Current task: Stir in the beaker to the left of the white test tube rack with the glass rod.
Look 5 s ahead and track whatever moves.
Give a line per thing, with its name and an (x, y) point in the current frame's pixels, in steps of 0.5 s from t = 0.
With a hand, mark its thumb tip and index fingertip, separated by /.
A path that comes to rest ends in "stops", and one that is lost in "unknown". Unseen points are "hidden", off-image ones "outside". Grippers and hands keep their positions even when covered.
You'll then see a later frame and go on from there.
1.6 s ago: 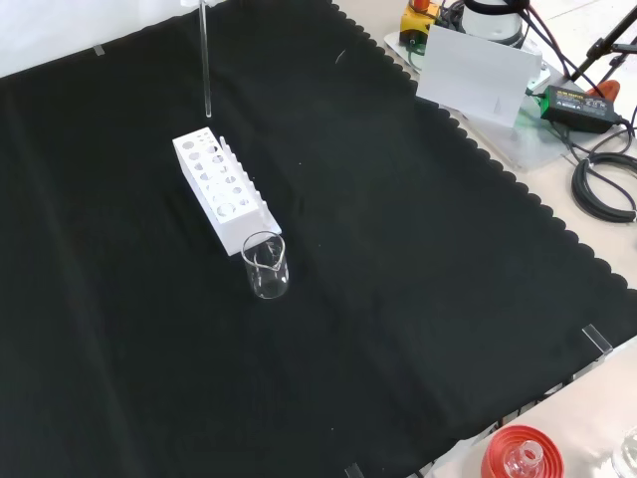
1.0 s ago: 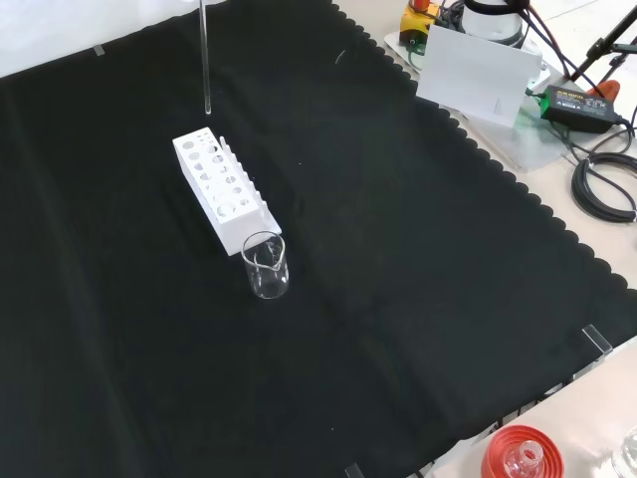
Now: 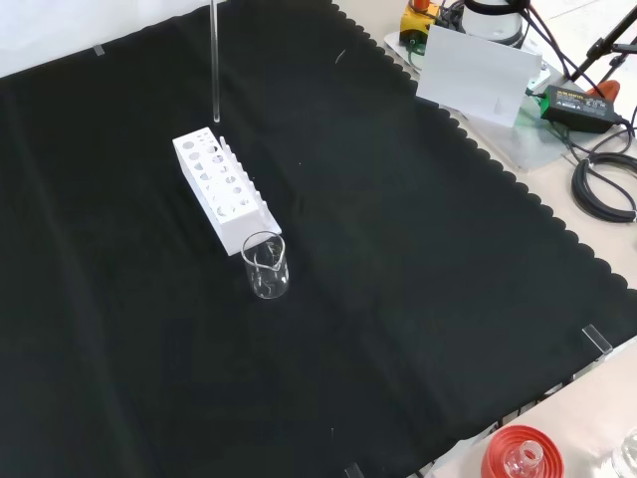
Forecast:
glass rod: (215, 55) (233, 83) (248, 109) (252, 125) (251, 143) (257, 159) (263, 176) (266, 196) (253, 205) (258, 220) (263, 233)
white five-fingered robot hand: outside outside (256, 40)/(242, 47) (261, 59)/(248, 66) (259, 79)/(246, 87) (266, 98)/(253, 106) (272, 116)/(260, 125) (273, 138)/(262, 147) (257, 153)/(246, 162) (259, 171)/(250, 181) (263, 187)/(254, 197)

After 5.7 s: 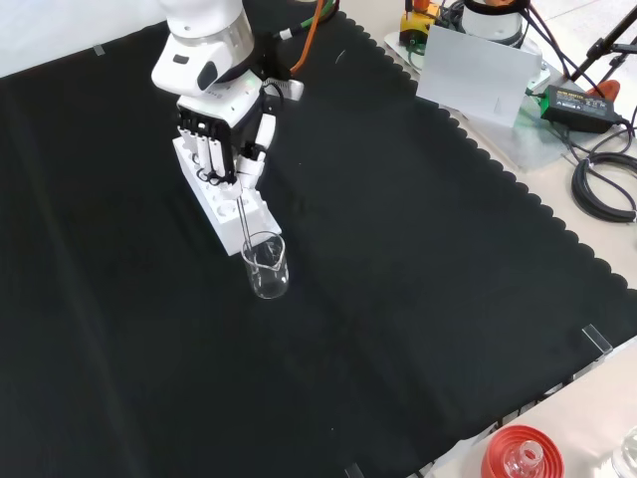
glass rod: (244, 228) (259, 218) (261, 228) (264, 237) (240, 221) (263, 218) (277, 222) (262, 233) (254, 234) (260, 222) (264, 214)
white five-fingered robot hand: (244, 183)/(234, 192) (259, 169)/(250, 179) (259, 179)/(249, 189) (261, 188)/(252, 198) (238, 175)/(228, 185) (265, 170)/(255, 180) (280, 172)/(270, 182) (263, 185)/(253, 194) (253, 188)/(243, 197) (259, 174)/(250, 183) (263, 165)/(254, 175)

